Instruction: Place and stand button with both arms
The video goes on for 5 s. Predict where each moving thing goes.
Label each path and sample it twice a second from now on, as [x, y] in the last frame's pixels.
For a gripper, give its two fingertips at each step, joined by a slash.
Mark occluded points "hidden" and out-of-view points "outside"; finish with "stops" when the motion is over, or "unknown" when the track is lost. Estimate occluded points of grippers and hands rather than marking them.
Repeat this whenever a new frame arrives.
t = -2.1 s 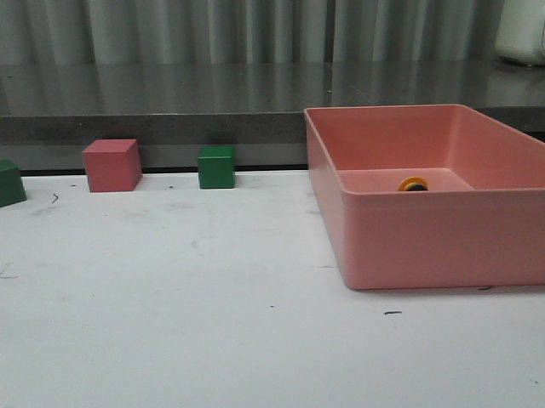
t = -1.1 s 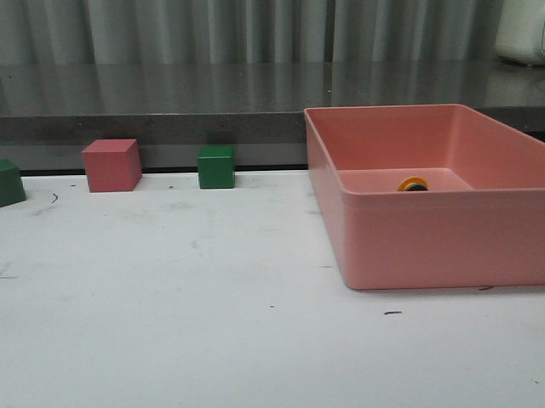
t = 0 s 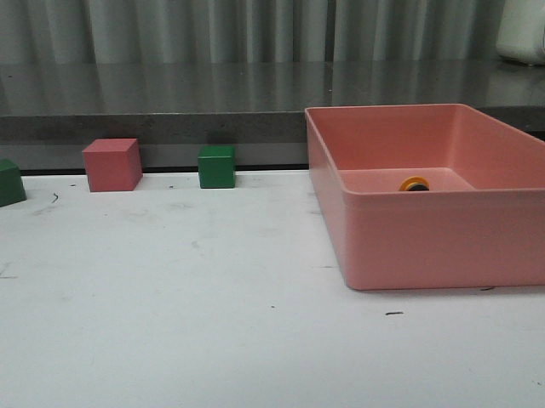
yellow-capped push button: [423, 207] [423, 207] [423, 207] [423, 207] [423, 207] [423, 207] [421, 122] [346, 101] [252, 173] [158, 246] [161, 250]
robot's right gripper: outside outside [489, 60]/outside [402, 149]/[460, 156] [395, 216]/[451, 222] [404, 212]/[435, 216] [405, 135]/[437, 140] [300, 87]/[335, 92] [105, 152]/[151, 154] [131, 258]/[171, 255] [148, 261]/[187, 257]

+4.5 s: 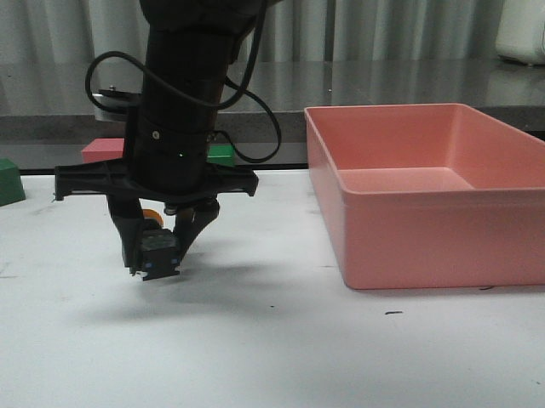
yellow-capped push button: [158, 246] [161, 250] [165, 255] [169, 259] stops
robot's left gripper: outside outside outside outside outside outside outside outside outside outside outside/[8, 47]
robot's right gripper: [131, 258]/[172, 255] [148, 261]/[187, 257] [147, 275]/[195, 269] [141, 194]/[187, 194] [173, 172]/[173, 172] [286, 97]/[286, 97] outside outside outside stops

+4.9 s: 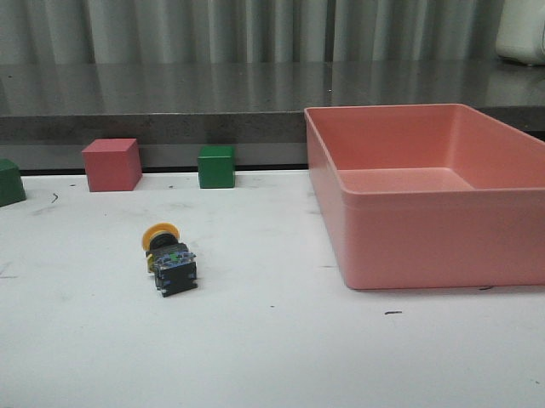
yellow-capped push button: [169, 259] [169, 259] [169, 259] [169, 259] [162, 257] [154, 243] [124, 183] [108, 160] [121, 170] [131, 197] [133, 211]
robot's left gripper: outside [58, 163]/[131, 150] [116, 236]/[185, 222] [135, 264]/[200, 248] [151, 269]/[187, 260] [144, 252]/[178, 247] [109, 183]/[143, 179] [101, 167]/[132, 170] [127, 163]/[155, 172] [138, 198]/[164, 205] [143, 210]/[168, 219]

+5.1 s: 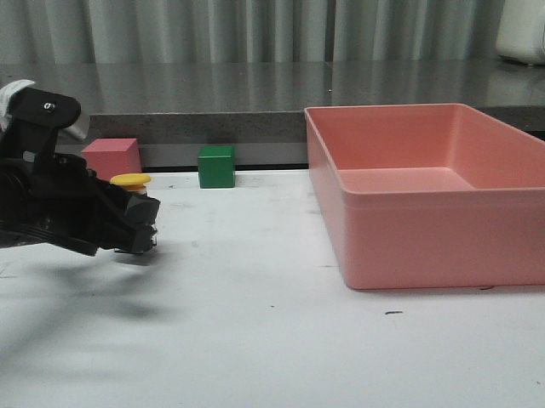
yellow-capped push button: [134, 213] [128, 221] [124, 224] stops
robot's left gripper: [142, 213]/[167, 221] [138, 217]/[168, 227] [134, 216]/[171, 228] [122, 217]/[166, 230] [80, 112]/[131, 127] outside outside stops

